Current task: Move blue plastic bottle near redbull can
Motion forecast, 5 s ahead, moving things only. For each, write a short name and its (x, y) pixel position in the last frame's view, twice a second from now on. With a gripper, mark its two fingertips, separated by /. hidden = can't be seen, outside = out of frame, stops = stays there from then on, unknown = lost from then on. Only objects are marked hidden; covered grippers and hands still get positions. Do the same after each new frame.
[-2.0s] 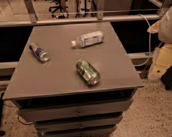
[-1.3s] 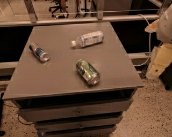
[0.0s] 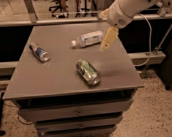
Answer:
clear plastic bottle with blue label: (89, 39) (89, 39) (89, 39) (89, 39) (88, 39) (88, 39) (87, 37) (85, 34) (84, 32) (78, 25) (71, 23)
robot gripper: (102, 50)/(100, 16) (91, 45)/(92, 14) (86, 46)/(89, 19) (84, 47)/(88, 25) (85, 46)/(87, 28) (85, 45)/(87, 32) (84, 43)/(85, 30) (83, 40)/(84, 28) (81, 37)/(82, 25) (74, 28)/(77, 18) (66, 26)/(70, 17)

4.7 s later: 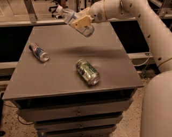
clear plastic bottle with blue label: (76, 22) (69, 23) (62, 23) (57, 23) (56, 24) (56, 28) (57, 33) (58, 38) (58, 42) (58, 43) (60, 47)
robot gripper: (72, 26)/(75, 16) (63, 26)/(67, 17) (55, 26)/(60, 18) (50, 26)/(55, 18) (49, 26)/(55, 18) (49, 31)/(55, 23) (50, 35)/(56, 27) (50, 39)/(56, 32) (51, 43)/(56, 36) (51, 43)/(57, 35) (51, 46)/(61, 35)

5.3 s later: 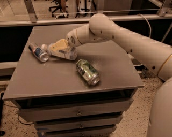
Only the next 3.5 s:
red bull can: (39, 52) (35, 54) (38, 52) (38, 52) (38, 52) (38, 53) (35, 54) (36, 54)
robot gripper: (50, 49)/(64, 35) (50, 49)/(69, 32) (52, 48)/(73, 31) (62, 47)/(83, 30) (71, 45)/(94, 29) (77, 44)/(100, 28) (75, 43)/(95, 24) (79, 38)/(96, 15)

